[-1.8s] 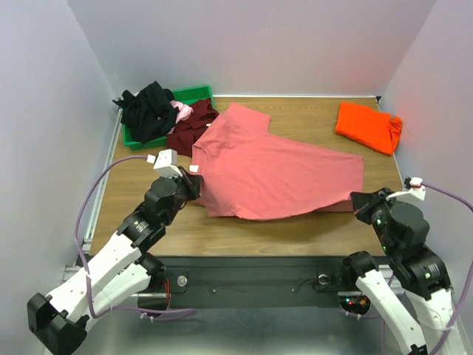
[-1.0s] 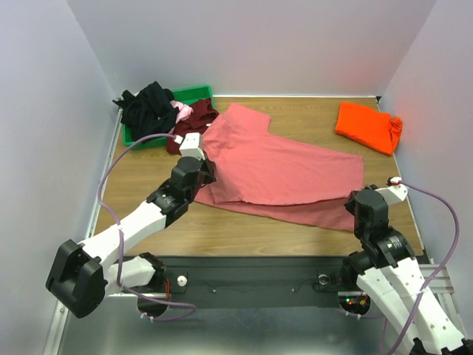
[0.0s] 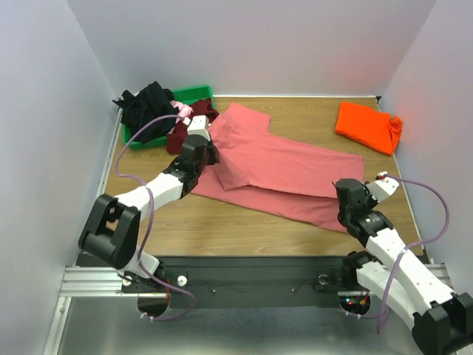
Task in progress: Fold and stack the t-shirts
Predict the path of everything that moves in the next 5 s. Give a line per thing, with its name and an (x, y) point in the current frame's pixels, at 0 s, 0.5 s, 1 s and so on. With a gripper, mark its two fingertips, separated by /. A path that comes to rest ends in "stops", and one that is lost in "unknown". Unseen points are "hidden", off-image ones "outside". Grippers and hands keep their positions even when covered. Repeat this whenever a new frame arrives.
robot's left gripper: (215, 148)/(216, 148) (197, 138)/(220, 133) (203, 167)/(223, 163) (204, 174)/(224, 169) (199, 175)/(219, 170) (198, 175)/(218, 170) (197, 175)/(218, 170) (197, 175)/(218, 170) (196, 175)/(217, 170) (193, 174)/(213, 169) (195, 178)/(212, 173)
robot's right gripper: (359, 195)/(360, 195) (347, 168)/(368, 185) (317, 182)/(338, 193) (313, 178)/(333, 190) (305, 186)/(325, 197) (301, 188)/(320, 199) (302, 188)/(320, 200) (308, 173)/(329, 185) (276, 182)/(297, 187) (242, 193)/(255, 191) (225, 190)/(236, 187)

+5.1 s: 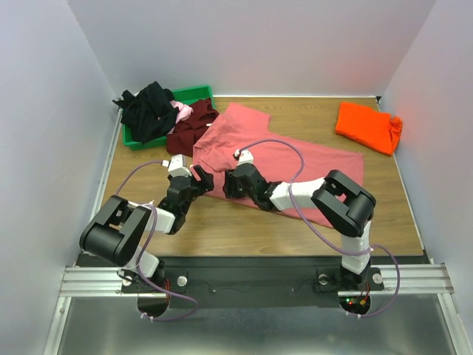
robot's left gripper: (195, 180)/(212, 175) (196, 183)/(213, 177) (196, 182)/(213, 177) (196, 182)/(213, 177) (197, 183)/(214, 177) (202, 180)/(219, 176) (212, 181)/(228, 178) (210, 184)/(227, 181) (211, 193)/(227, 191) (198, 189)/(217, 184) (190, 182)/(211, 174)
robot's right gripper: (224, 188)/(235, 186) (226, 184)/(234, 182) (227, 184)/(235, 182) (227, 181)/(235, 180) (229, 177)/(231, 177) (234, 176)/(234, 176) (239, 165)/(239, 165) (247, 148)/(249, 148) (240, 158)/(254, 157) (222, 175)/(234, 171) (207, 177)/(217, 173)

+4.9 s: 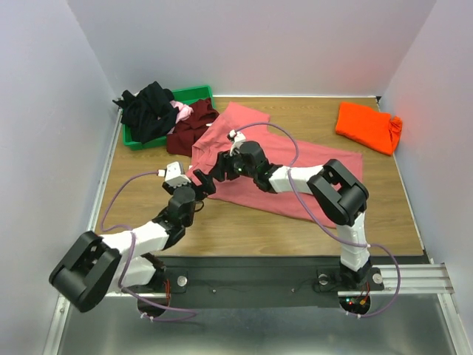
robot's left gripper: (190, 182)/(211, 174) (193, 177)/(213, 170) (191, 184)/(211, 177) (191, 187)/(211, 180) (191, 185)/(211, 178) (225, 172)/(246, 170) (236, 181)/(256, 182) (232, 186)/(252, 187) (228, 188)/(248, 188) (226, 187)/(246, 187) (227, 173)/(248, 172)
robot's right gripper: (208, 175)/(218, 171) (205, 176)/(215, 172) (210, 165)/(221, 162) (223, 140)/(234, 139) (244, 148)/(257, 147) (274, 171)/(290, 173) (279, 189)/(296, 192) (289, 179)/(305, 185) (300, 155)/(317, 161) (308, 153)/(325, 160) (297, 180)/(312, 187)

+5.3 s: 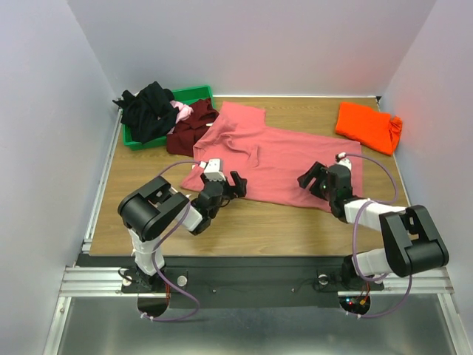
salmon pink t-shirt: (269, 162) (269, 168) (269, 175) (268, 178) (265, 179) (266, 186) (270, 195) (272, 201) (273, 202) stops
robot's left gripper: (226, 181)/(246, 180) (223, 191)/(242, 189) (215, 194)/(236, 191) (218, 175)/(240, 174) (215, 184)/(236, 182) (218, 196)/(238, 193) (226, 207)/(245, 202) (215, 215)/(236, 210) (214, 174)/(237, 169) (220, 155)/(244, 153) (211, 148)/(235, 147)
robot's right gripper: (297, 180)/(311, 188) (299, 194)/(313, 203) (298, 190)/(315, 198) (273, 179)/(291, 183) (267, 181)/(284, 183) (271, 192)/(288, 195) (274, 199)/(292, 203) (281, 204)/(300, 209) (298, 174)/(319, 182) (323, 174)/(341, 187) (332, 168)/(346, 184)

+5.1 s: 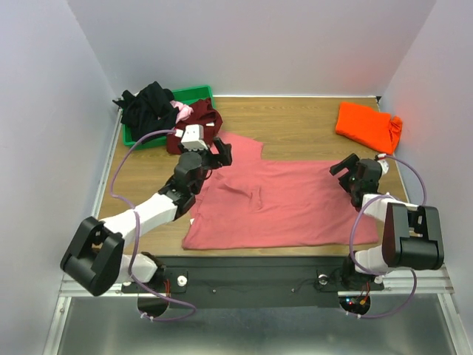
robot's left gripper: (207, 147)/(231, 145) (198, 148)/(222, 145) (194, 148)/(217, 144) (190, 147)/(213, 143) (191, 148)/(213, 145) (190, 148)/(213, 145) (191, 149)/(214, 145) (191, 149)/(214, 145) (191, 149)/(214, 145) (194, 154)/(217, 151) (195, 150)/(217, 147)
robot's right gripper: (333, 168)/(347, 185) (342, 171)/(356, 188) (348, 163)/(364, 180) (356, 155)/(369, 168) (362, 160)/(374, 172) (366, 161)/(374, 168) (366, 161)/(375, 169) (367, 157)/(376, 164) (366, 157)/(372, 162) (366, 159)/(366, 159) (368, 158)/(368, 158)

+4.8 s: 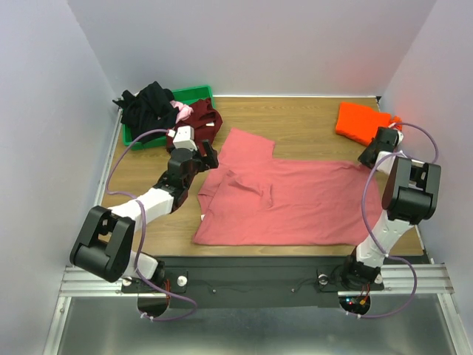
robot's left gripper: (194, 154)/(216, 151) (203, 137)/(225, 134) (221, 120)/(241, 119) (230, 118)/(249, 119) (228, 121)/(245, 121) (226, 127)/(240, 128) (228, 125)/(234, 125) (229, 127)/(236, 127) (235, 127)/(235, 127) (231, 131)/(231, 131) (222, 150)/(222, 150)
robot's right gripper: (364, 161)/(364, 161) (370, 159)/(370, 159) (367, 161)/(367, 161) (366, 160)/(366, 160) (365, 160)/(365, 160) (364, 160)/(364, 160) (364, 160)/(364, 160) (364, 160)/(364, 160) (364, 159)/(364, 159) (370, 162)/(370, 162) (379, 171)/(379, 171)

